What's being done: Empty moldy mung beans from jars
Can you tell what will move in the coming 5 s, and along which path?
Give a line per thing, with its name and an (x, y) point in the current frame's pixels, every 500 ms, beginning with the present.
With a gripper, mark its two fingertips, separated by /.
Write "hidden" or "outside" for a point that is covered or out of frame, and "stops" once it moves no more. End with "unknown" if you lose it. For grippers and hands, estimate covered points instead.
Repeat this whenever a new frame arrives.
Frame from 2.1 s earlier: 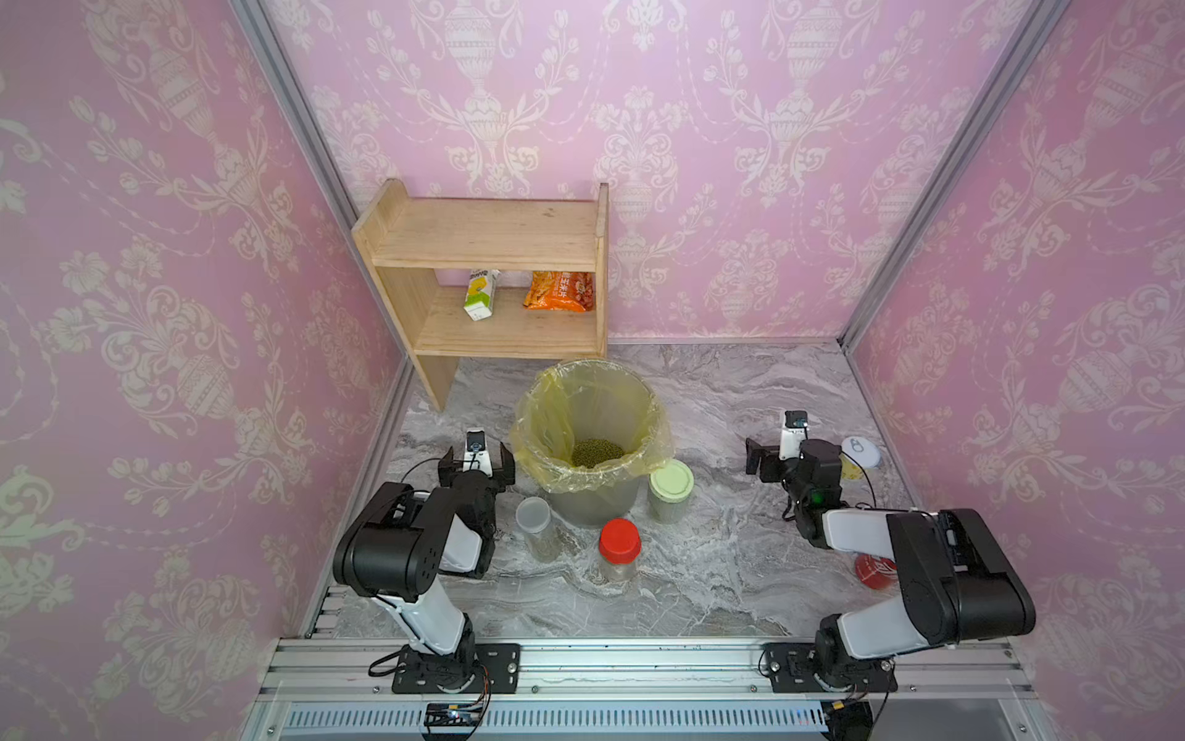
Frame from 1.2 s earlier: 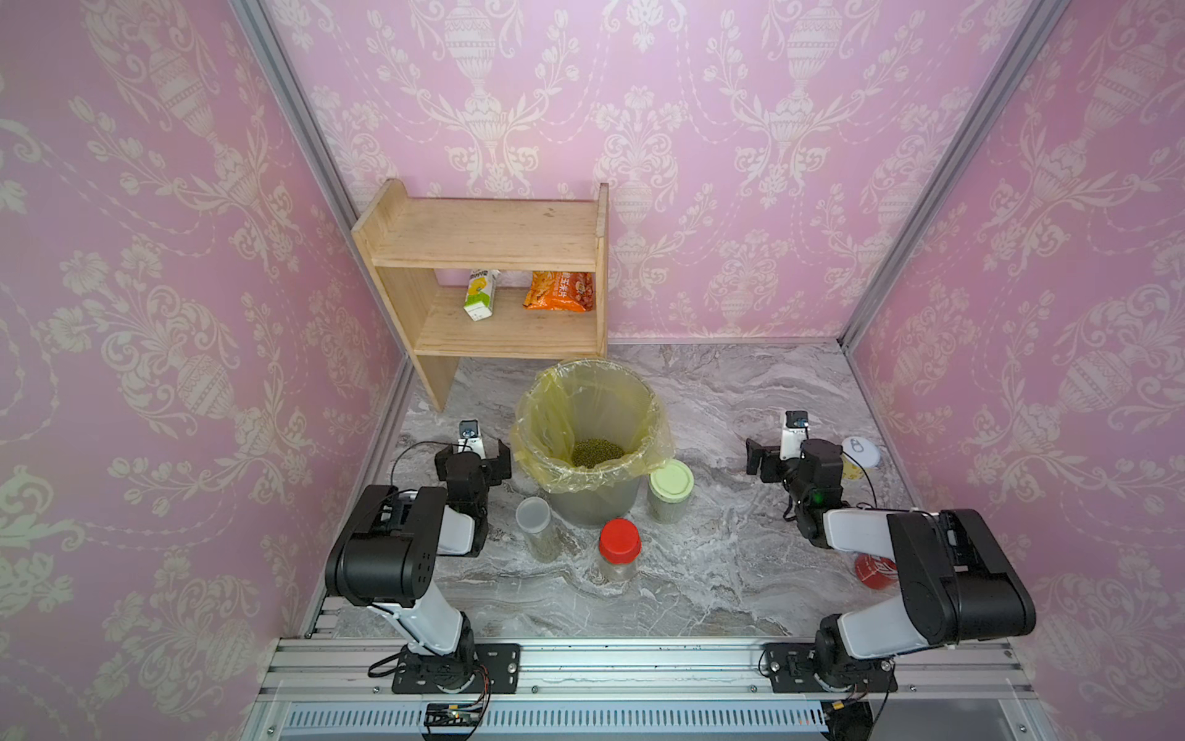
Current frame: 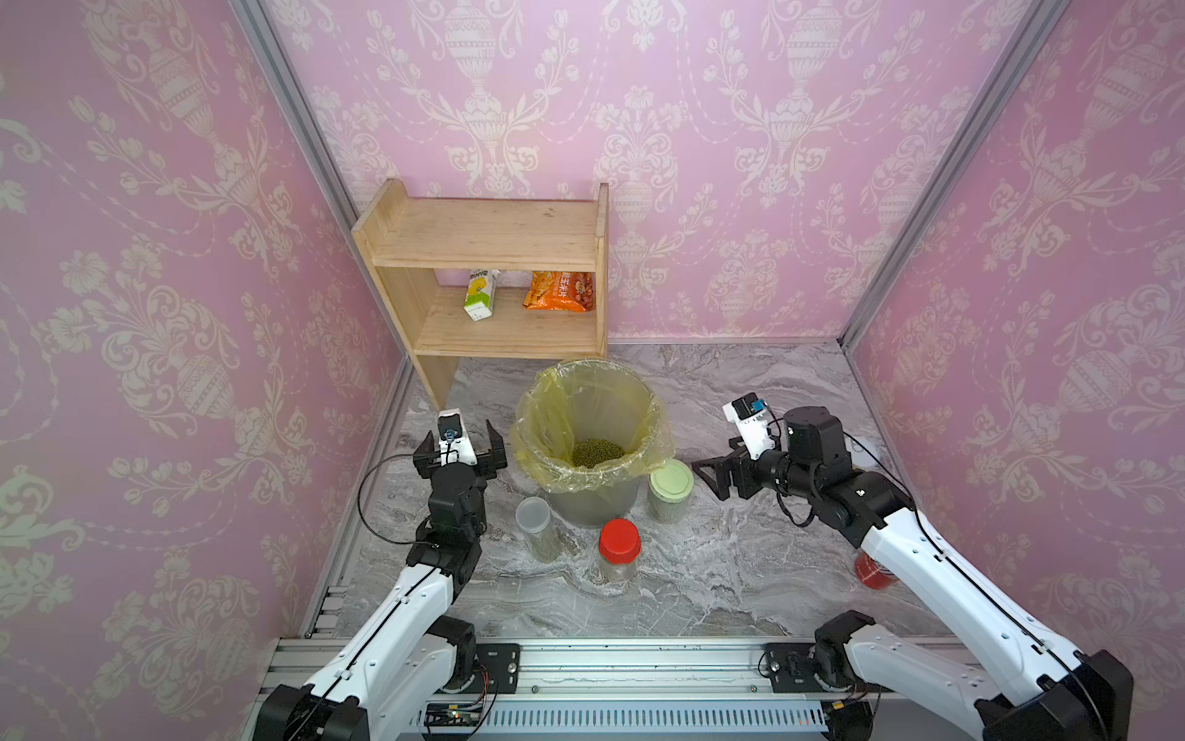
clear plastic jar: (668, 496) (668, 496) (668, 496) (666, 494) (666, 492) (677, 488) (693, 460) (700, 417) (686, 390) (650, 370) (631, 356)
light green lid: (670, 480) (670, 480) (669, 478) (669, 475) (672, 472) (683, 467) (704, 438) (718, 394) (709, 365) (674, 342) (656, 329)
robot's left gripper: (434, 432)/(488, 423) (437, 436)/(491, 428) (441, 444)/(493, 435) (428, 447)/(481, 432) (423, 454)/(476, 437) (435, 442)/(489, 431) (453, 427)/(507, 423) (477, 403)/(529, 407) (501, 386)/(549, 399) (542, 367)/(581, 396) (549, 360)/(585, 392)
robot's right gripper: (692, 466)/(727, 444) (672, 500)/(704, 474) (663, 508)/(695, 481) (651, 500)/(684, 476) (650, 489)/(679, 469) (662, 490)/(694, 473) (686, 463)/(722, 451) (691, 412)/(728, 397) (676, 388)/(709, 371) (643, 364)/(671, 354) (629, 344)/(655, 340)

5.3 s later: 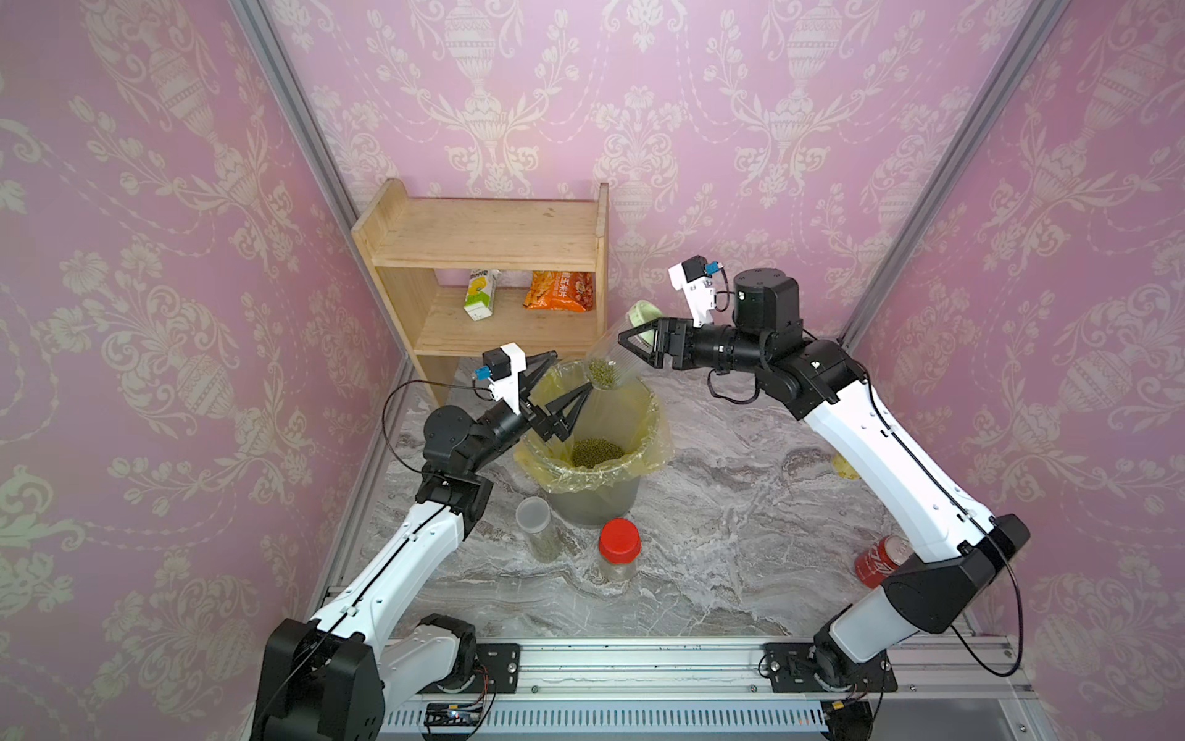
clear plastic jar: (620, 348) (599, 345) (592, 339) (589, 339) (589, 339) (587, 339) (586, 340) (586, 342) (591, 351) (595, 358) (596, 361)
light green lid: (646, 322) (631, 321) (623, 313) (618, 315) (618, 313) (617, 313) (616, 314) (615, 316) (620, 325) (624, 333) (627, 337)
robot's left gripper: (557, 354)/(591, 385) (572, 341)/(603, 371) (586, 338)/(615, 369) (590, 339)/(616, 367) (587, 333)/(615, 364) (584, 329)/(615, 365) (586, 331)/(612, 362) (586, 335)/(613, 364) (591, 342)/(615, 372) (593, 350)/(616, 382) (590, 352)/(614, 384)
robot's right gripper: (620, 337)/(646, 336) (605, 334)/(630, 336) (597, 329)/(621, 331) (593, 329)/(616, 332) (593, 327)/(615, 332) (592, 327)/(613, 331) (591, 327)/(611, 331) (592, 329)/(611, 336) (598, 336)/(617, 343) (599, 343)/(616, 350) (610, 337)/(630, 343)

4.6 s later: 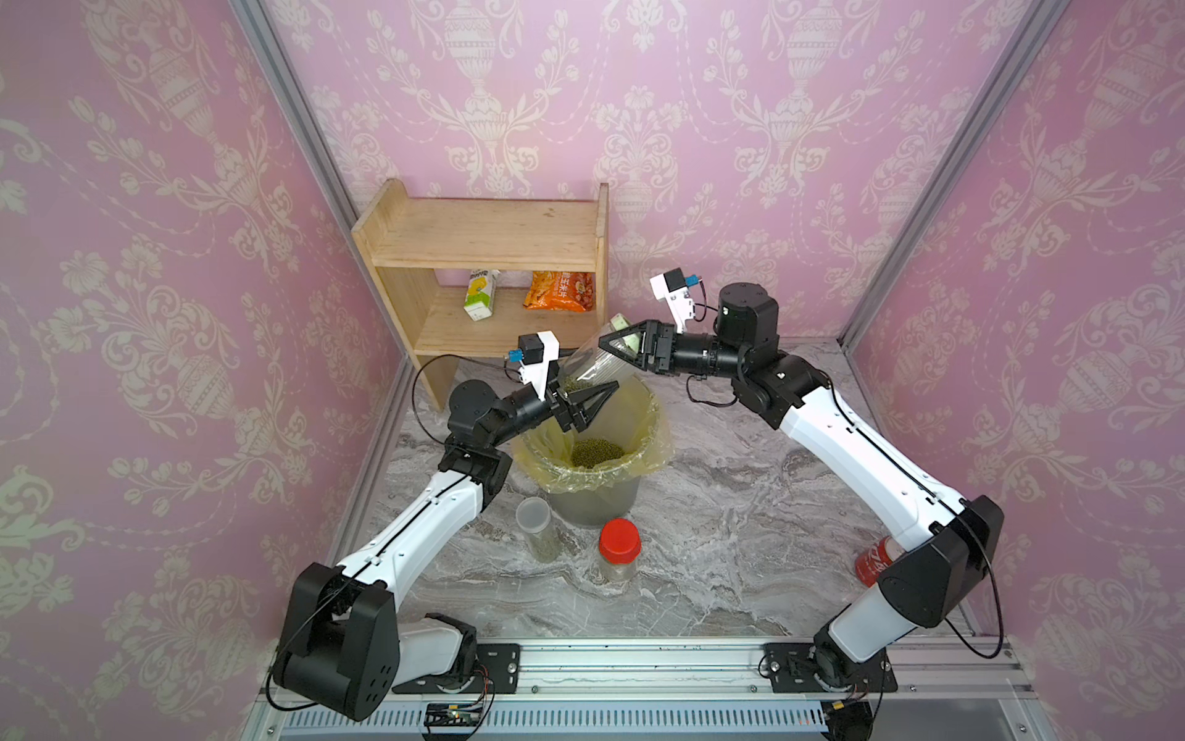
robot's left gripper: (593, 351)/(616, 383) (588, 351)/(613, 383) (584, 346)/(611, 377) (584, 345)/(610, 376) (589, 350)/(609, 381) (586, 351)/(600, 383) (587, 349)/(595, 382) (589, 347)/(595, 385) (585, 346)/(591, 379) (585, 343)/(591, 371) (584, 343)/(591, 369)
robot's right gripper: (601, 341)/(618, 348) (615, 334)/(635, 341) (616, 324)/(631, 332) (616, 324)/(631, 330) (619, 334)/(634, 330) (615, 341)/(630, 330) (615, 347)/(628, 326) (614, 356)/(626, 322) (607, 348)/(619, 318) (605, 339)/(622, 311) (611, 327)/(627, 306)

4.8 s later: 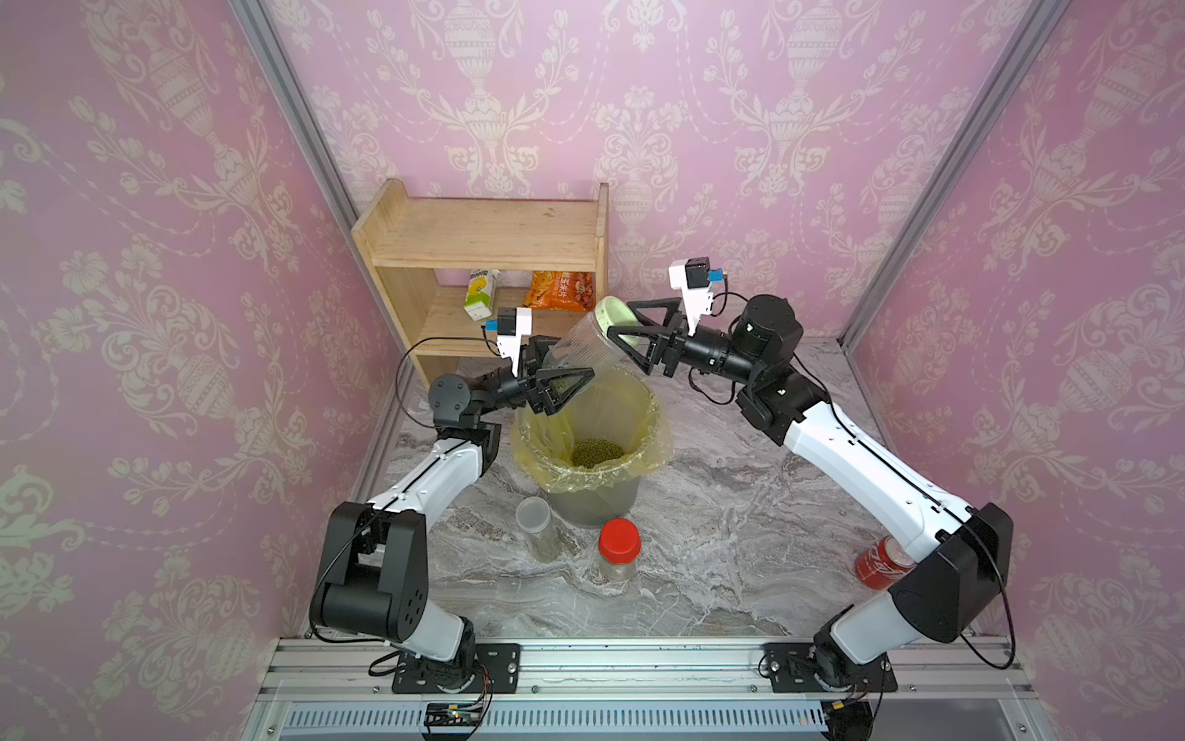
clear plastic jar: (581, 345) (581, 343) (577, 350) (589, 375) (588, 399) (570, 403) (566, 394) (573, 394) (577, 396) (582, 384) (585, 379)
light green lid: (617, 320) (646, 313) (705, 393) hidden hidden (733, 469) stops
robot's left gripper: (585, 343)/(591, 370) (577, 340)/(587, 362) (572, 347)/(588, 368) (588, 370)/(609, 392) (573, 406)/(601, 419) (538, 399)/(577, 411) (542, 404)/(582, 418) (530, 403)/(572, 421) (538, 403)/(580, 424) stops
robot's right gripper: (609, 330)/(626, 308) (635, 320)/(656, 302) (690, 405)/(723, 402) (713, 439)/(750, 444) (715, 446)/(758, 457) (710, 437)/(753, 448) (703, 434)/(747, 439) (704, 430)/(749, 433) (702, 441)/(745, 443) stops

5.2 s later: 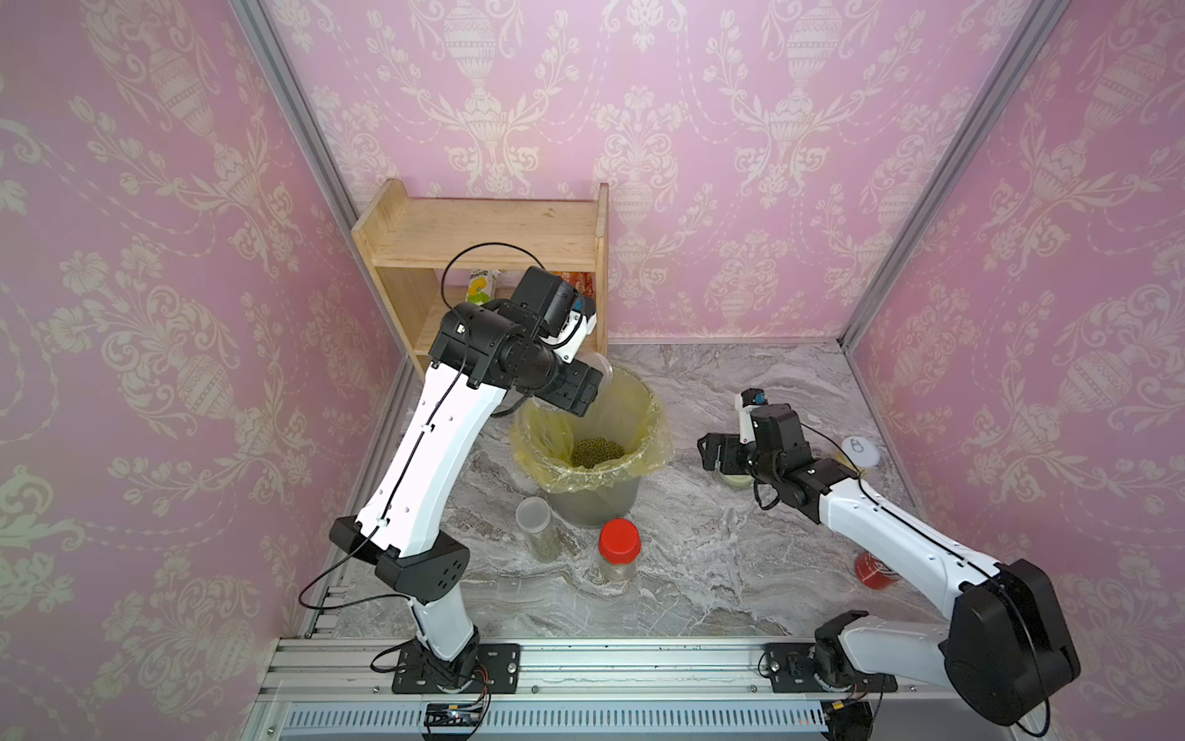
clear plastic jar: (585, 378) (580, 392) (593, 380) (604, 372) (611, 368) (610, 371) (600, 379) stops
robot's left gripper: (548, 377)/(591, 397) (544, 394)/(587, 414) (567, 377)/(608, 397) (577, 363)/(618, 383) (587, 367)/(626, 386) (586, 371)/(625, 390) (581, 375)/(620, 395) stops
robot's right gripper: (698, 442)/(742, 443) (701, 432)/(742, 435) (711, 406)/(745, 413) (657, 383)/(677, 396) (635, 365)/(652, 382) (616, 350)/(628, 372) (598, 347)/(610, 370) (588, 341)/(598, 365) stops

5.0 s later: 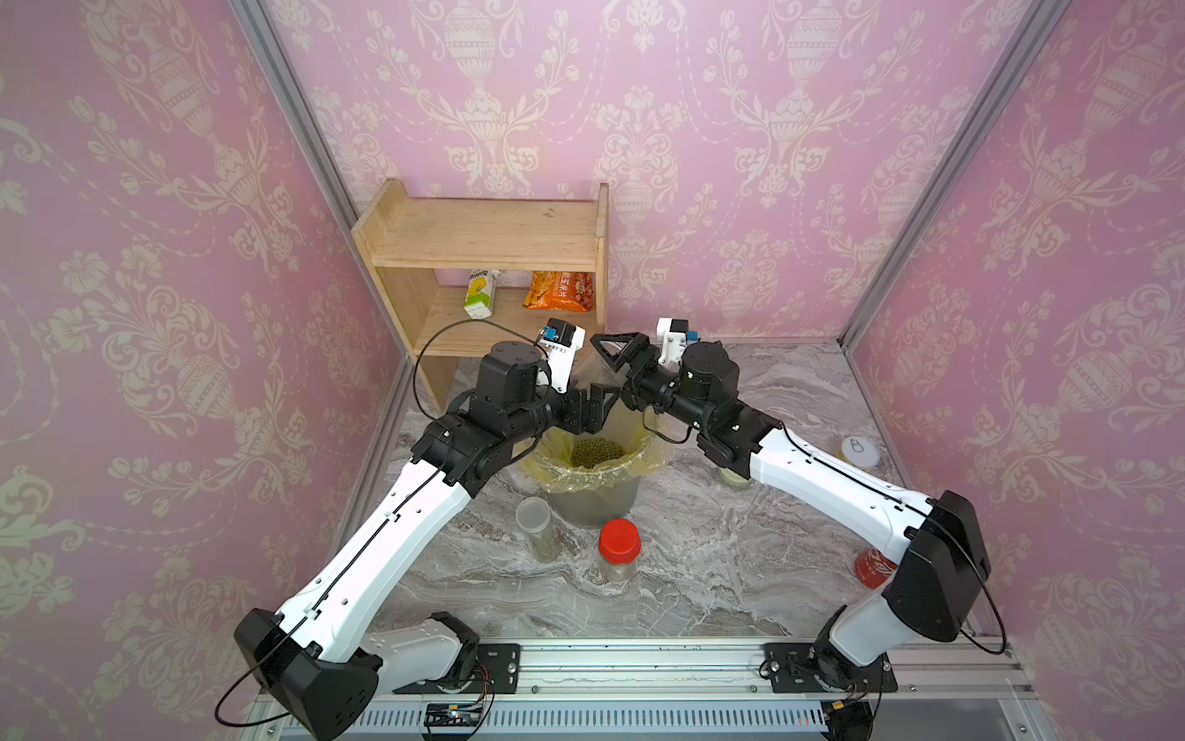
clear plastic jar: (598, 376) (592, 372) (587, 376) (594, 364) (634, 357) (667, 360) (698, 380) (707, 421) (700, 430) stops
robot's left gripper: (579, 379)/(618, 392) (575, 377)/(616, 391) (564, 376)/(612, 392) (551, 372)/(601, 388) (554, 368)/(603, 382) (550, 371)/(599, 385) (552, 371)/(601, 384) (559, 371)/(605, 384) (560, 379)/(605, 392) stops
robot's right gripper: (592, 340)/(602, 368) (587, 337)/(598, 365) (576, 345)/(591, 370) (595, 327)/(623, 333) (615, 336)/(642, 343) (654, 321)/(683, 328) (695, 342)/(732, 347) (704, 396)/(743, 400) (696, 406)/(734, 410) stops

